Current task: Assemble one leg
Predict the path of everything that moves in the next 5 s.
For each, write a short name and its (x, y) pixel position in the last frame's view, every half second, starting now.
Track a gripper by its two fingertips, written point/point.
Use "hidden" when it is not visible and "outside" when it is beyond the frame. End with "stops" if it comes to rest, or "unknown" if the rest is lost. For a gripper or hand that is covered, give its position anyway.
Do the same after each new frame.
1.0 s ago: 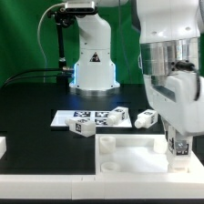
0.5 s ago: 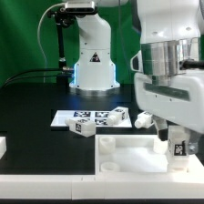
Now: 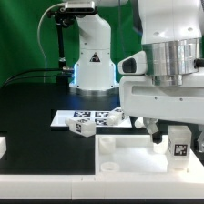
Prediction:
gripper: (161, 143)/(197, 148) (163, 144)/(192, 147) (170, 144)/(183, 148) (176, 143)/(175, 148) (175, 141)/(193, 149) (165, 143)/(200, 149) (170, 145)/(193, 149) (176, 145)/(184, 150) (178, 145)/(183, 151) (171, 140)/(202, 147) (160, 144)/(201, 146)

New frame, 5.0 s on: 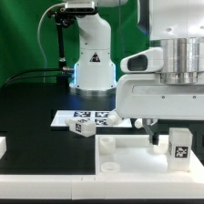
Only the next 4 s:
gripper: (160, 144)/(201, 146) (170, 144)/(188, 146) (171, 142)/(181, 147) (177, 141)/(178, 148) (176, 138)/(202, 147) (165, 140)/outside (170, 143)/(191, 144) (169, 142)/(182, 145) (176, 140)/(177, 146)

